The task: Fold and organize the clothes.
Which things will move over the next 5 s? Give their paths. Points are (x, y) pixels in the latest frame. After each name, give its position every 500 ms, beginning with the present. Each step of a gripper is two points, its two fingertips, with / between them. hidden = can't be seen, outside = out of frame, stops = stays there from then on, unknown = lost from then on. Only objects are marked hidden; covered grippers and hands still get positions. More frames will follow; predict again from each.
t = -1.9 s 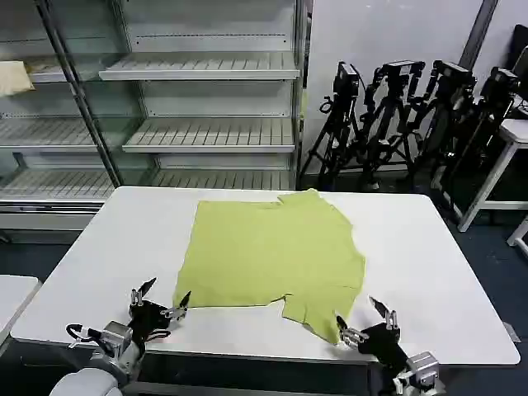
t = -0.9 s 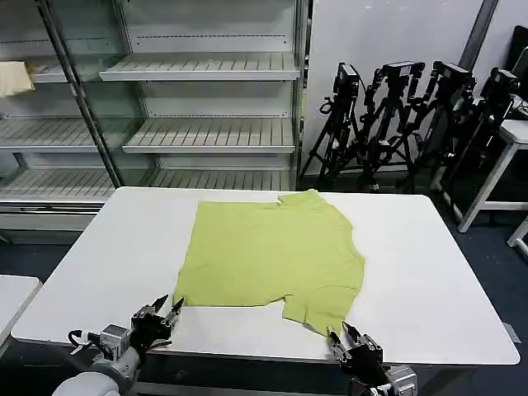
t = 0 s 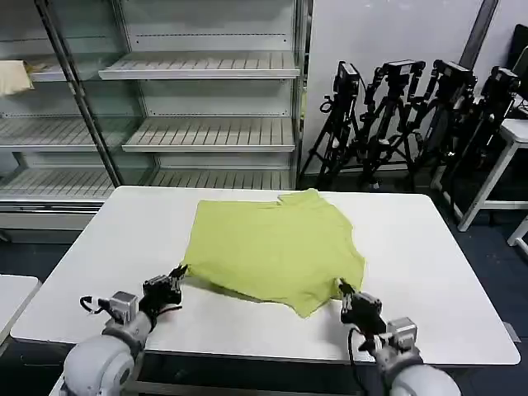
lime green T-shirt: (276, 248) (274, 236) (273, 232) (272, 231) (272, 232) (273, 234) (270, 247) (267, 271) (266, 279) stops
robot's left gripper: (186, 265)/(186, 265) (192, 241)/(192, 241) (182, 234)/(205, 238) (173, 231)/(198, 236) (188, 247)/(188, 247) (191, 255)/(191, 255) (183, 273)/(183, 273) (155, 298)/(185, 307) (152, 279)/(184, 290) (172, 236)/(200, 246) (177, 229)/(201, 235)
robot's right gripper: (335, 262)/(335, 262) (331, 237)/(331, 237) (317, 233)/(342, 225) (322, 233)/(348, 226) (350, 255)/(350, 255) (350, 262)/(350, 262) (356, 274)/(356, 274) (343, 307)/(373, 297) (341, 269)/(372, 261) (315, 220)/(342, 216) (310, 213)/(334, 210)

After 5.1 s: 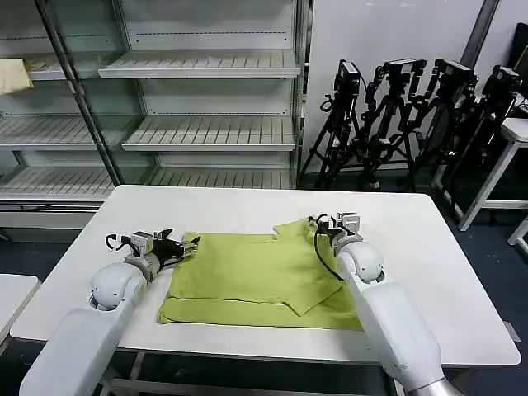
lime green T-shirt: (266, 280) (266, 280) (263, 277) (262, 274) (261, 277) (260, 285) (259, 289) stops
robot's left gripper: (176, 229)/(199, 236) (185, 232)/(185, 232) (188, 233)/(188, 234) (185, 231)/(185, 231) (179, 236)/(179, 236) (171, 253)/(172, 253) (175, 265)/(175, 265) (172, 267)/(172, 267) (158, 267)/(184, 274) (156, 263)/(184, 266) (174, 277)/(175, 277)
robot's right gripper: (309, 214)/(333, 211) (317, 216)/(317, 216) (311, 218)/(311, 218) (310, 209)/(310, 209) (318, 224)/(318, 224) (324, 242)/(324, 242) (327, 255)/(327, 255) (326, 260)/(326, 260) (313, 268)/(340, 263) (321, 263)/(350, 257) (321, 260)/(350, 254)

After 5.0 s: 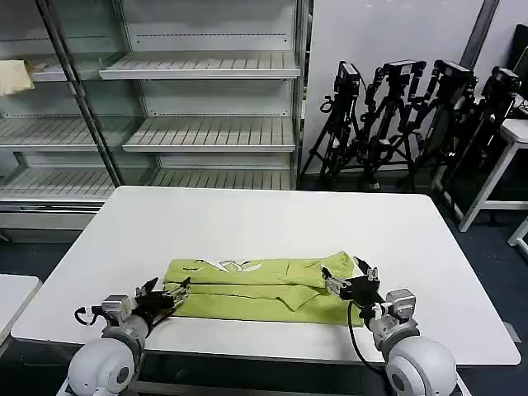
lime green T-shirt: (259, 290) (261, 290) (248, 290) (204, 283) (204, 283) (219, 287) (219, 287) (219, 287) (219, 287) (218, 285) (179, 282)
robot's left gripper: (174, 277)/(175, 277) (182, 282)/(183, 282) (170, 276)/(170, 277) (97, 251)/(98, 251) (166, 244)/(167, 244) (215, 253)/(244, 268) (231, 243)/(260, 256) (186, 249)/(217, 257) (187, 274)/(188, 274) (189, 280)/(189, 280) (160, 272)/(160, 272)
robot's right gripper: (321, 260)/(350, 254) (322, 261)/(352, 254) (322, 259)/(351, 252) (324, 257)/(353, 250) (334, 250)/(364, 242) (341, 248)/(372, 241) (342, 249)/(373, 242) (338, 250)/(369, 243) (341, 251)/(372, 244) (341, 251)/(372, 244) (337, 250)/(367, 243)

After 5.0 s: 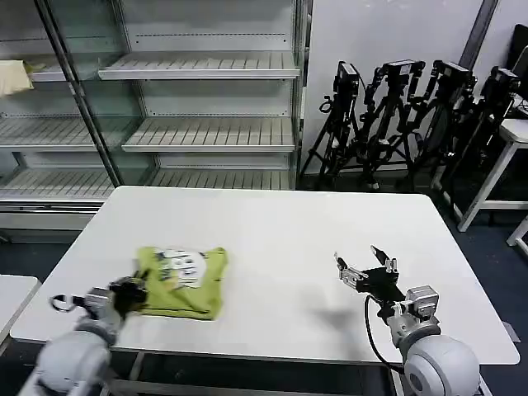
lime green T-shirt: (179, 282) (108, 268) (155, 277) (209, 278) (185, 261) (108, 247) (144, 272) (191, 270) (221, 271) (245, 290) (245, 290)
robot's left gripper: (160, 272)/(160, 272) (72, 236)/(72, 236) (172, 265)/(173, 266) (238, 265)/(239, 266) (208, 243)/(209, 243) (99, 212)/(99, 213) (162, 258)/(162, 259) (211, 255)/(212, 256) (226, 249)/(258, 257) (211, 229)/(243, 237) (152, 228)/(183, 239)
robot's right gripper: (337, 250)/(367, 243) (334, 251)/(365, 244) (335, 251)/(366, 244) (345, 240)/(377, 233) (345, 237)/(376, 231) (343, 238)/(375, 232) (347, 241)/(379, 234) (341, 232)/(373, 226) (337, 222)/(368, 215) (336, 215)/(367, 209) (331, 220)/(361, 212)

